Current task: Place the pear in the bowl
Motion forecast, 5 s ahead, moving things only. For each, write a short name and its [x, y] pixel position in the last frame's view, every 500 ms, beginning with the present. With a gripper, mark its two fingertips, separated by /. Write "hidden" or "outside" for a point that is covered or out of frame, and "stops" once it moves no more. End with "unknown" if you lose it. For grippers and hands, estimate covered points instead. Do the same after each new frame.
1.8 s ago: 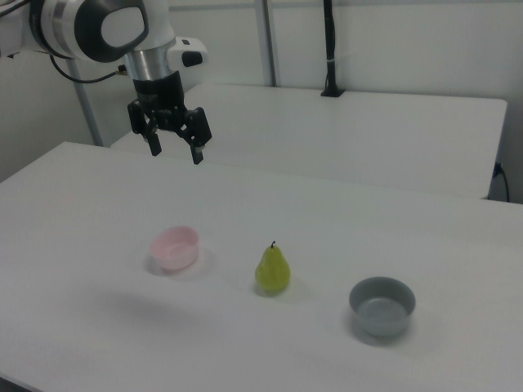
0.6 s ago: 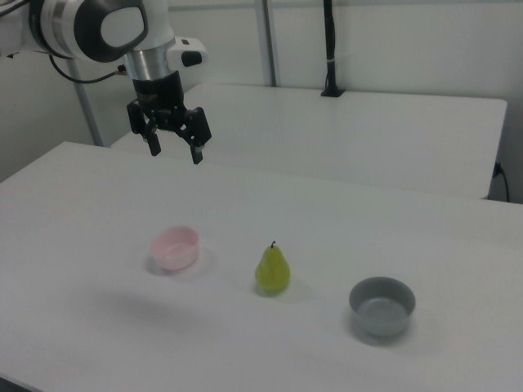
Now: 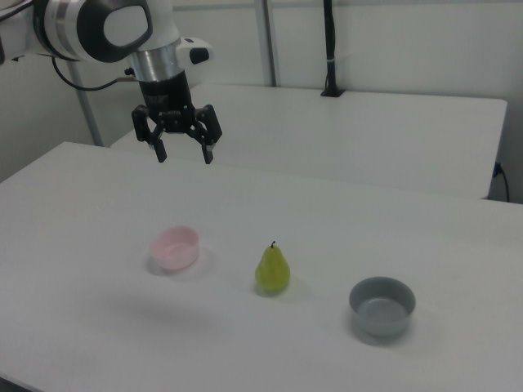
green pear: [273, 270] [273, 270] [273, 270] [273, 270] [273, 269] [271, 264] [270, 258] [264, 244] [245, 214] [221, 187] [206, 181]
gripper: [209, 162]/[166, 161] [230, 167]/[185, 171] [259, 200]/[213, 202] [280, 239]/[240, 235] [286, 256]/[248, 249] [288, 268]/[252, 261] [284, 273]/[258, 268] [280, 252]/[254, 248] [261, 218]/[233, 213] [239, 191]/[210, 187] [219, 186]/[189, 184]

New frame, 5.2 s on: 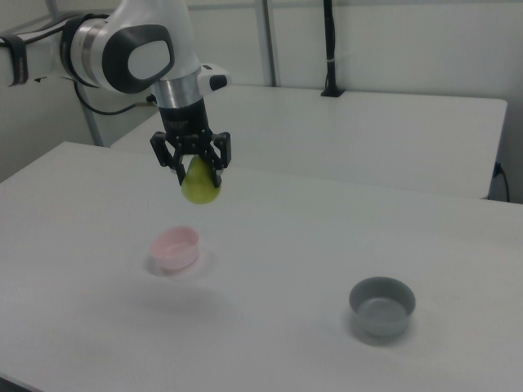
green pear: [200, 180] [190, 186] [180, 193] [172, 202] [172, 222] [172, 236] [172, 237] stops
gripper: [218, 185]/[187, 184] [197, 183]/[166, 185] [180, 190]/[152, 189] [186, 208]/[161, 204] [182, 231]/[159, 227] [185, 241]/[162, 237] [189, 239]/[159, 233] [188, 217]/[156, 210] [189, 193]/[156, 184] [187, 181]/[153, 170] [202, 172]/[164, 163]

